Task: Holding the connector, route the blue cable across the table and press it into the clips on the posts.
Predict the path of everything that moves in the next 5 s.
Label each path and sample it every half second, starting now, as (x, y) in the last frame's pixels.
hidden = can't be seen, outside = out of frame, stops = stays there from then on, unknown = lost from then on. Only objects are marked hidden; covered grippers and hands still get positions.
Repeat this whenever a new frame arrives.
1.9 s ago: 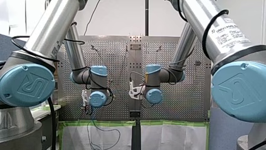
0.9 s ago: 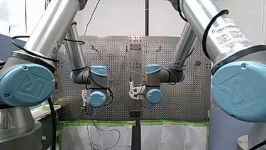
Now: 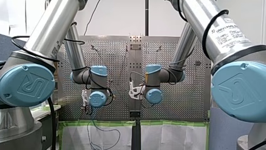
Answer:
blue cable with connector: (104, 124) (104, 124) (104, 124) (104, 124) (104, 124) (104, 124) (104, 124) (104, 124) (104, 124) (103, 127) (100, 131)
robot's left gripper: (108, 91) (108, 91) (108, 91) (108, 91) (108, 91) (108, 91) (108, 91) (108, 91) (108, 91) (106, 95) (103, 104)
robot's right gripper: (142, 89) (142, 89) (142, 89) (142, 89) (142, 89) (142, 89) (142, 89) (142, 89) (142, 90) (141, 93) (143, 108)

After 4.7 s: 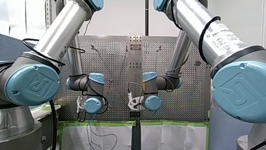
blue cable with connector: (102, 128) (100, 129) (100, 126) (96, 117) (94, 112) (94, 108) (93, 103) (92, 100) (92, 97) (91, 96) (91, 95)
robot's left gripper: (104, 100) (103, 103) (104, 94) (92, 87) (85, 79) (86, 72) (88, 59) (88, 51) (87, 49) (87, 46) (84, 47)
robot's right gripper: (142, 101) (143, 108) (132, 93) (125, 76) (122, 74) (119, 66) (116, 64) (114, 57) (113, 51) (112, 44) (110, 45)

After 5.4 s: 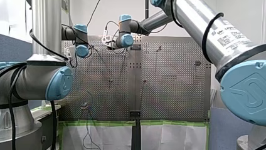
robot's left gripper: (85, 47) (85, 47) (85, 46) (84, 49) (84, 48) (81, 51) (83, 52) (85, 49) (91, 46) (96, 45) (100, 45)
robot's right gripper: (109, 46) (110, 47) (111, 47) (114, 47) (115, 47) (117, 47) stops

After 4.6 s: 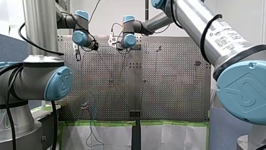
blue cable with connector: (93, 92) (93, 93) (93, 94) (93, 94) (91, 94) (92, 98) (94, 102) stops
robot's left gripper: (97, 45) (101, 46) (103, 47) (102, 47) (100, 50) (99, 56) (98, 70) (97, 82) (102, 78) (101, 81) (102, 84)
robot's right gripper: (118, 47) (118, 47) (118, 47) (118, 47) (117, 48) (118, 57) (119, 65) (120, 77) (120, 80) (123, 80) (124, 79)

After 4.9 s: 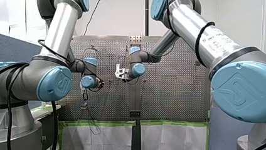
blue cable with connector: (95, 104) (95, 98) (95, 95) (95, 94) (96, 92) (96, 91) (96, 91) stops
robot's left gripper: (103, 83) (102, 80) (101, 78) (99, 81) (99, 82) (101, 80) (107, 76) (113, 78) (118, 78) (120, 79) (123, 79)
robot's right gripper: (124, 79) (126, 78) (129, 80) (132, 79) (133, 80) stops

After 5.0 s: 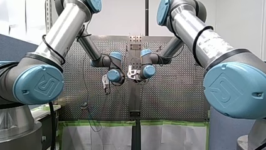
blue cable with connector: (96, 89) (96, 89) (96, 89) (96, 88) (97, 86) (97, 83) (98, 80) (98, 78) stops
robot's left gripper: (123, 79) (123, 81) (122, 81) (123, 82) (121, 75) (122, 66) (120, 55) (118, 44) (118, 47) (119, 49) (119, 54)
robot's right gripper: (135, 80) (135, 80) (136, 80) (136, 77) (137, 72) (138, 67) (139, 53) (139, 42) (140, 44) (140, 45) (144, 48)

